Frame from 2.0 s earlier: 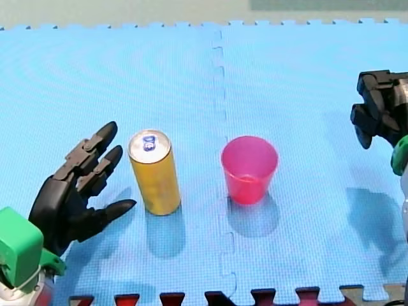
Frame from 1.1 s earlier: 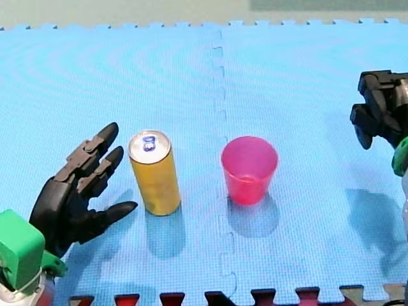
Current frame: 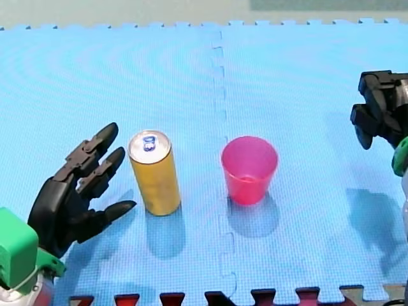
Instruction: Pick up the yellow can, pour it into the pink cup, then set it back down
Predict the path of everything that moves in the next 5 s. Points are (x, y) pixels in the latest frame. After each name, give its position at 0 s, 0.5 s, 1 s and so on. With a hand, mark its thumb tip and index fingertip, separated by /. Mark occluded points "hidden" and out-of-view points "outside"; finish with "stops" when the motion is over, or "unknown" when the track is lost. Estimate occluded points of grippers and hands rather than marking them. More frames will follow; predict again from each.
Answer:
left hand: (136, 203)/(115, 124) (156, 205)/(131, 125) (158, 201)/(134, 121) (157, 196)/(133, 116) (157, 193)/(137, 113) (156, 197)/(141, 115) (157, 200)/(147, 119) (159, 203)/(154, 123) (163, 198)/(158, 119) (172, 188)/(164, 112) (177, 183)/(168, 114)
right hand: (384, 119)/(382, 114) (384, 119)/(382, 113) (384, 118)/(382, 113) (385, 117)/(383, 112) (386, 115)/(384, 111) (388, 115)/(386, 110) (388, 116)/(386, 111) (389, 116)/(387, 112) (390, 117)/(388, 112) (393, 117)/(391, 113) (394, 115)/(392, 111)

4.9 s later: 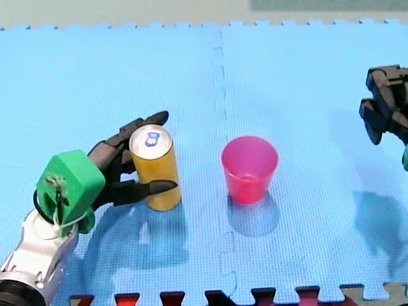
yellow can: (156, 167) (157, 164) (157, 161) (164, 136) (163, 110) (159, 94) (165, 83) (175, 73) (185, 66) (196, 84) (198, 90)
left hand: (177, 184)/(168, 113) (177, 180)/(169, 118) (175, 177)/(170, 124) (180, 151)/(175, 98) (182, 121)/(168, 72) (186, 112)/(167, 63) (189, 107)/(175, 49) (198, 101)/(187, 36) (207, 101)/(201, 31) (217, 117)/(222, 49) (214, 123)/(227, 57)
right hand: (394, 115)/(392, 112) (394, 115)/(392, 111) (394, 115)/(392, 111) (389, 118)/(386, 114) (382, 123)/(378, 119) (379, 125)/(375, 121) (375, 126)/(372, 122) (373, 125)/(369, 122) (371, 124)/(367, 121) (368, 124)/(365, 121) (367, 125)/(363, 122)

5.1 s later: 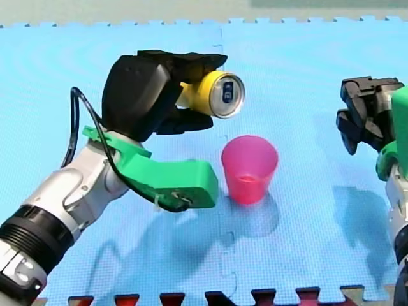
yellow can: (198, 91) (194, 91) (194, 93) (194, 94) (191, 94) (189, 91) (184, 91) (172, 97) (171, 107) (171, 114) (170, 127)
left hand: (213, 123)/(227, 57) (206, 125)/(225, 64) (204, 127)/(223, 73) (202, 128)/(222, 75) (200, 128)/(220, 76) (198, 125)/(219, 73) (195, 124)/(212, 73) (191, 127)/(196, 70) (193, 133)/(188, 68) (193, 138)/(184, 74) (189, 149)/(175, 87)

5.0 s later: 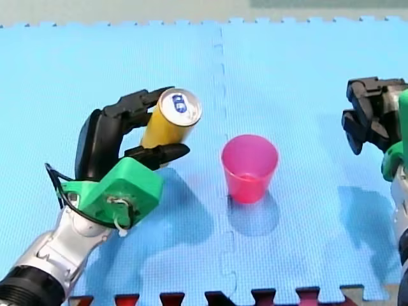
yellow can: (170, 127) (164, 151) (162, 156) (161, 161) (160, 168) (163, 170) (159, 169) (158, 169) (163, 168) (162, 171) (162, 171)
left hand: (189, 149)/(175, 87) (182, 168)/(162, 113) (180, 172)/(158, 119) (178, 177)/(155, 124) (179, 186)/(158, 130) (180, 188)/(162, 131) (175, 182)/(152, 133) (173, 179)/(149, 133) (180, 182)/(155, 130) (181, 193)/(147, 120) (184, 194)/(145, 117)
right hand: (373, 126)/(369, 122) (374, 125)/(370, 122) (376, 125)/(372, 122) (378, 126)/(374, 122) (380, 126)/(376, 123) (383, 126)/(379, 123) (385, 124)/(382, 120) stops

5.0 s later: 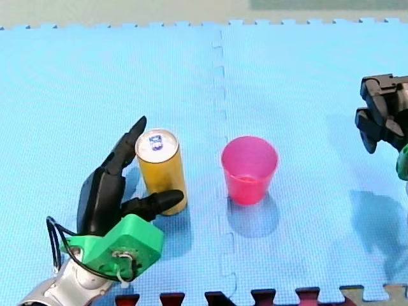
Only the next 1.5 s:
left hand: (184, 194)/(145, 117) (174, 195)/(145, 119) (149, 197)/(133, 114) (138, 196)/(124, 113)

